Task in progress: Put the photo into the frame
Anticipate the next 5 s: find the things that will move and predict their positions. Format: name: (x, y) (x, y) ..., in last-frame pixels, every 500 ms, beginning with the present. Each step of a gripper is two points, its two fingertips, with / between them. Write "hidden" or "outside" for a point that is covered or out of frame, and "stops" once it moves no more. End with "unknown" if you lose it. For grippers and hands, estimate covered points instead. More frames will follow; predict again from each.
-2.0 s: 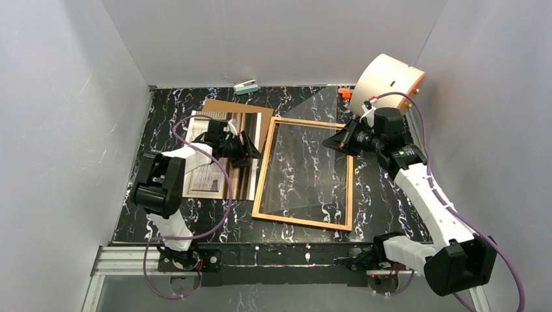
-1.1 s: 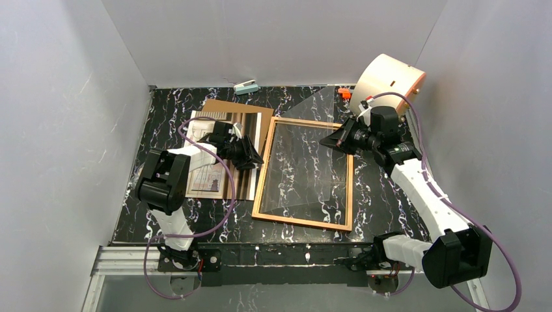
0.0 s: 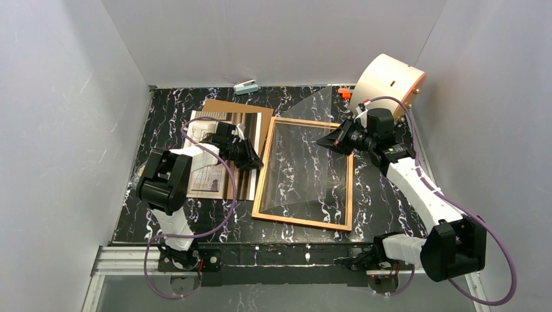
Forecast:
clear plastic sheet: (298, 155) (299, 154) (299, 154) (300, 155) (300, 155) (300, 157) (302, 160) (304, 163) stops
robot's right gripper: (317, 142)/(317, 142) (317, 142)/(317, 142) (318, 141)/(318, 141) (318, 142)/(318, 142) (317, 142)/(319, 145) (318, 148)/(319, 149) (318, 151)/(318, 152) (320, 163)/(320, 163) stops

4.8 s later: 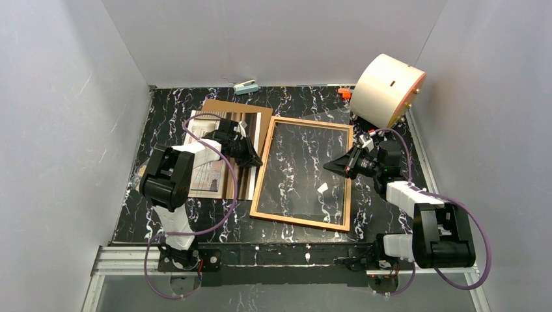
robot's right gripper: (323, 165)/(323, 165) (323, 164)/(323, 164) (323, 163)/(323, 163) (323, 163)/(323, 163) (322, 163)/(323, 166) (322, 163)/(324, 170) (322, 164)/(325, 171) (322, 165)/(325, 171) (322, 166)/(326, 173) (324, 166)/(331, 176) (332, 170)/(343, 181)

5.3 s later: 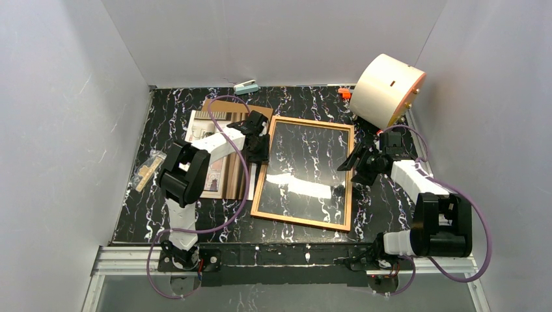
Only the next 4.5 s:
robot's left gripper: (259, 163)/(266, 163) (256, 165)/(270, 164) (261, 164)/(268, 164) (261, 162)/(269, 161) (264, 147)/(273, 145) (264, 143)/(273, 142) (255, 171)/(266, 169) (252, 173)/(272, 171) (245, 164)/(265, 161) (243, 192)/(259, 188)
robot's right gripper: (339, 169)/(351, 179) (343, 173)/(356, 182) (344, 181)/(350, 186) (343, 182)/(347, 185) (342, 181)/(345, 184) (340, 179)/(345, 184) (339, 179)/(345, 184) (339, 181)/(348, 188) (335, 168)/(347, 174) (326, 185)/(339, 190)

